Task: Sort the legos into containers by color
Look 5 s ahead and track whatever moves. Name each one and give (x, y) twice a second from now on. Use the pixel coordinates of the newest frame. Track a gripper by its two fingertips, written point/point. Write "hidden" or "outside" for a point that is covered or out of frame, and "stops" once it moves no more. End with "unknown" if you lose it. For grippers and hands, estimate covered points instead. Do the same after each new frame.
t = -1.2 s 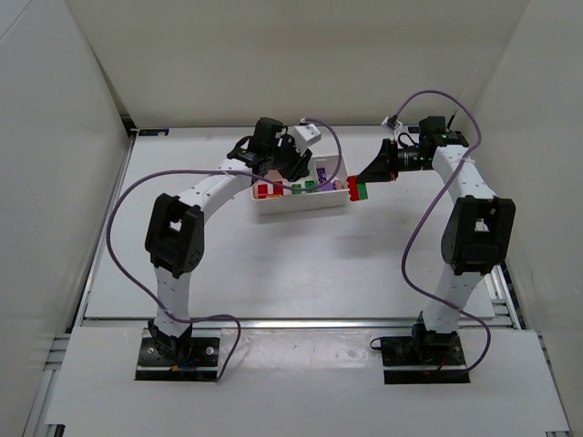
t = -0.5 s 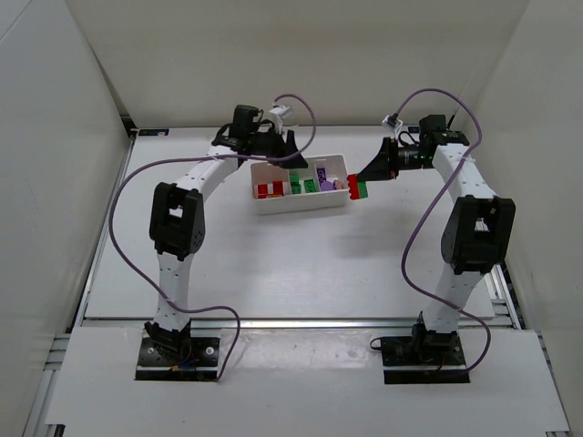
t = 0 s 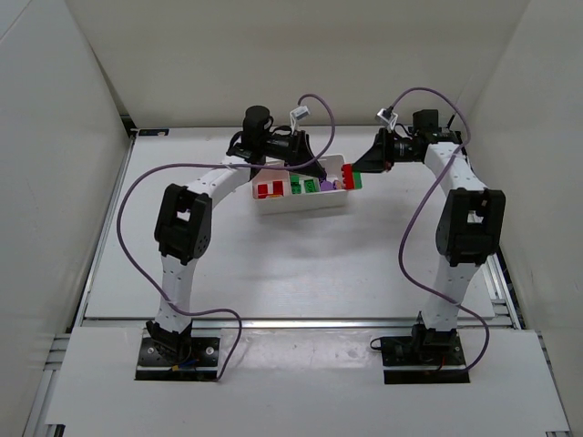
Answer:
long red lego brick: (347, 177) (334, 176) (327, 178) (325, 181) (308, 177) (279, 167) (265, 161) (264, 160) (272, 166) (277, 164) (283, 162)
small green lego brick: (356, 174) (342, 172) (334, 174) (332, 172) (326, 169) (314, 168) (301, 186) stops
small green lego brick: (357, 183) (345, 182) (337, 184) (334, 186) (317, 180) (289, 168) (273, 160) (274, 159) (281, 166) (287, 164) (292, 162)
robot's left gripper: (325, 175)/(324, 175) (326, 174)/(324, 174) (328, 174)/(326, 175) (327, 174)/(326, 174) (314, 191)/(314, 190) (272, 158)/(278, 160) (259, 154)/(266, 156) (260, 153)/(265, 156) (270, 159)/(272, 160) (281, 154)/(282, 156) (283, 155)/(284, 157)
robot's right gripper: (350, 167)/(349, 169) (335, 166)/(334, 168) (327, 169)/(326, 170) (327, 167)/(325, 168) (338, 159)/(337, 159) (303, 166)/(307, 164) (298, 184)/(310, 177) (295, 173)/(299, 167) (303, 162)/(298, 158) (294, 164)/(289, 161) (291, 162)/(289, 161)

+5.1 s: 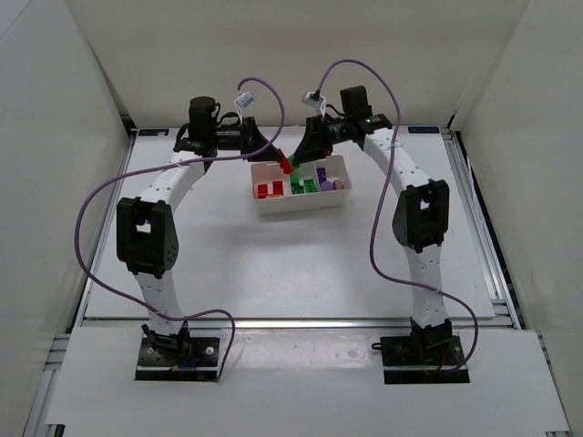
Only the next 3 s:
long red lego brick: (284, 161) (273, 176) (268, 181) (268, 187) stops
small green lego brick: (293, 162) (309, 156) (320, 154) (313, 161) (306, 174) (304, 183) (304, 183)
robot's left gripper: (282, 156)/(283, 158) (267, 178)/(270, 180) (261, 164)/(269, 168) (259, 174)/(278, 180) (248, 146)/(271, 152) (218, 154)/(244, 158) (212, 178)/(238, 181)
robot's right gripper: (292, 162)/(290, 161) (317, 149)/(316, 148) (316, 155)/(317, 154) (315, 159)/(317, 157) (300, 177)/(303, 174) (295, 188)/(309, 175) (338, 159)/(356, 145)

